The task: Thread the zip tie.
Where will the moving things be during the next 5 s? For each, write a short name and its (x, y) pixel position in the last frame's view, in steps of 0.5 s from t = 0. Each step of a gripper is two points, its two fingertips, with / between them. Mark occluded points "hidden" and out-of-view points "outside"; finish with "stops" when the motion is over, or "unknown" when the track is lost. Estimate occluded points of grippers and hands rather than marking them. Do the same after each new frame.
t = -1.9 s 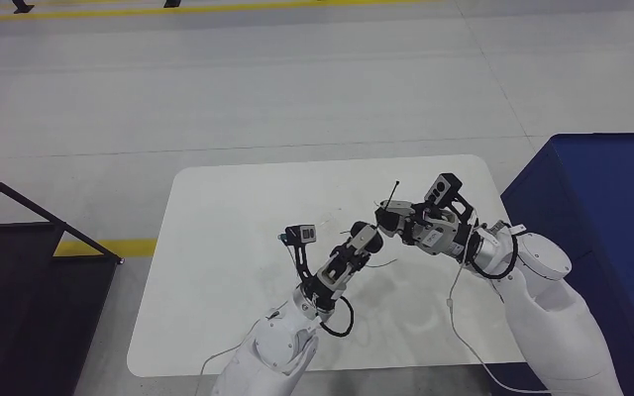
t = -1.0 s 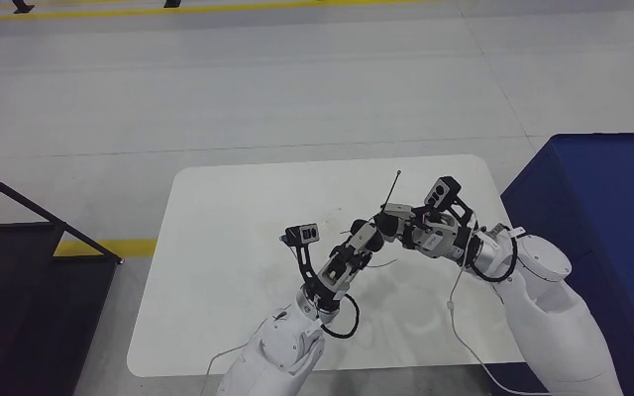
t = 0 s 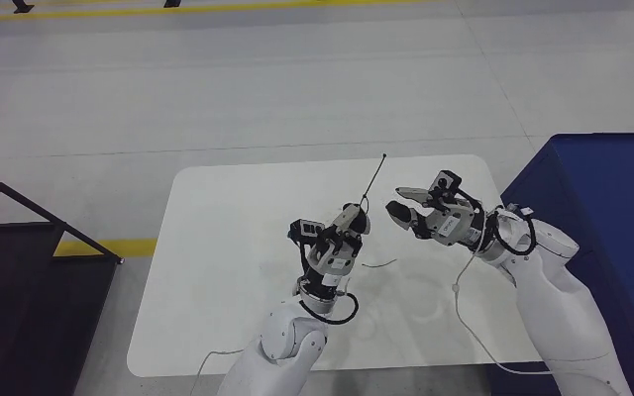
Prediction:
black zip tie: (371, 183) (376, 188) (380, 192) (382, 194) (381, 191) (378, 189) (374, 186) (371, 184) stops
black zip tie: (367, 210) (371, 213) (373, 214) (375, 215) (380, 213) (384, 210) (388, 208) (391, 205) (391, 201) (385, 203) (387, 203)
robot's left gripper: (358, 203)/(358, 202) (364, 207)/(364, 206) (365, 213)/(365, 213) (370, 216)/(369, 216) (370, 214)/(370, 214) (370, 212)/(369, 212) (372, 210)/(358, 208) (369, 213)/(326, 210) (371, 210)/(329, 204) (371, 205)/(344, 199) (367, 203)/(342, 199)
robot's right gripper: (397, 187)/(386, 206) (389, 186)/(378, 214) (376, 192)/(368, 222) (372, 193)/(366, 214) (372, 195)/(369, 206) (371, 202)/(371, 203) (378, 195)/(377, 195) (375, 196)/(375, 196) (375, 191)/(375, 192) (370, 195)/(370, 196) (369, 198)/(369, 198)

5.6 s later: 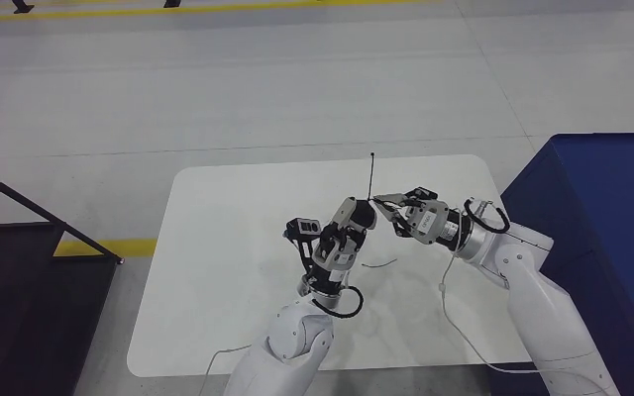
black zip tie: (371, 182) (369, 183) (371, 183) (379, 194) (388, 208) (391, 215) (386, 214) (371, 222) (358, 256) (345, 290) (340, 230)
black zip tie: (388, 204) (388, 204) (388, 205) (395, 199) (401, 193) (399, 193) (397, 191) (392, 196) (377, 218) (362, 240) (349, 206)
robot's left gripper: (366, 200)/(351, 197) (368, 201)/(362, 200) (367, 201)/(367, 201) (376, 206)/(376, 206) (391, 224)/(391, 224) (394, 230)/(394, 230) (395, 229)/(389, 225) (342, 212)/(320, 196) (313, 198)/(283, 183) (313, 198)/(283, 183) (273, 184)/(237, 174)
robot's right gripper: (372, 196)/(372, 197) (372, 197)/(371, 197) (372, 198)/(372, 199) (377, 193)/(377, 193) (389, 182)/(388, 183) (385, 186)/(384, 186) (382, 187)/(382, 187) (398, 180)/(398, 181) (376, 261)/(375, 262) (350, 239)/(350, 240) (340, 198)/(340, 199)

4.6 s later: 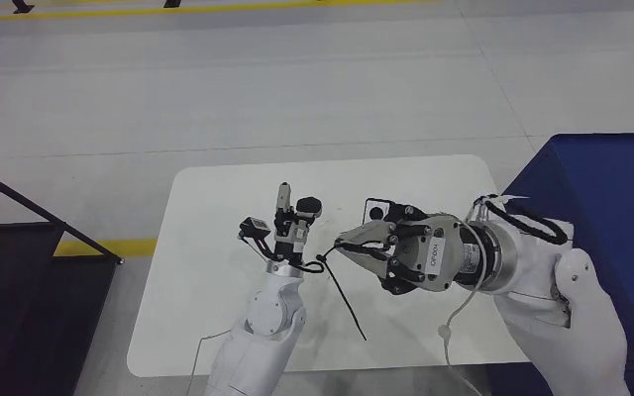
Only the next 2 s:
black zip tie: (343, 297) (338, 226) (330, 230) (325, 223) (325, 223)
black zip tie: (359, 245) (347, 205) (338, 219) (346, 232) (346, 232)
robot's left gripper: (312, 198)/(282, 183) (273, 184)/(237, 174) stops
robot's right gripper: (337, 241)/(336, 242) (337, 201)/(337, 201) (323, 203)/(325, 221) (364, 129)/(344, 169) (383, 139)/(356, 181)

